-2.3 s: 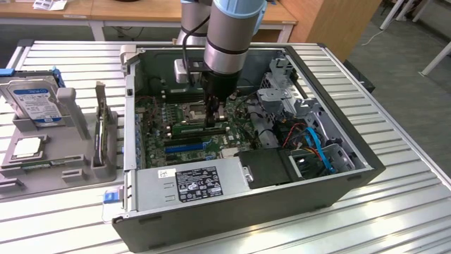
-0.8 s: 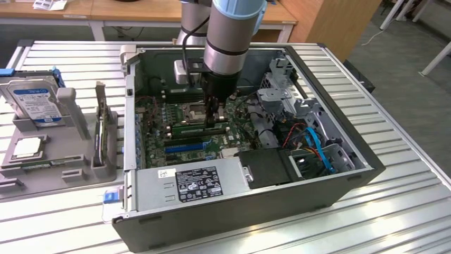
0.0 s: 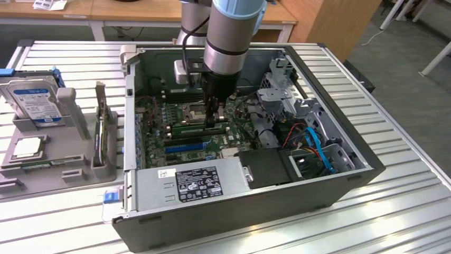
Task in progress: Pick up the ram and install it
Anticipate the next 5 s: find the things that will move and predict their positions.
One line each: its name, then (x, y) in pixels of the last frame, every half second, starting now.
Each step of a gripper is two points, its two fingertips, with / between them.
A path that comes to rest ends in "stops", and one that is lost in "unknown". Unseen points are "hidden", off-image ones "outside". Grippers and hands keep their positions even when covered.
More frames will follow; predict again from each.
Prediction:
black robot gripper: (210, 128)/(209, 126) (210, 128)/(209, 125) (210, 128)/(209, 125) (210, 128)/(209, 125) (210, 129)/(209, 124) (211, 130)/(209, 123) (211, 128)/(209, 122) (211, 126)/(210, 119) (211, 123)/(210, 116) (212, 120)/(210, 113) (212, 116)/(211, 110)

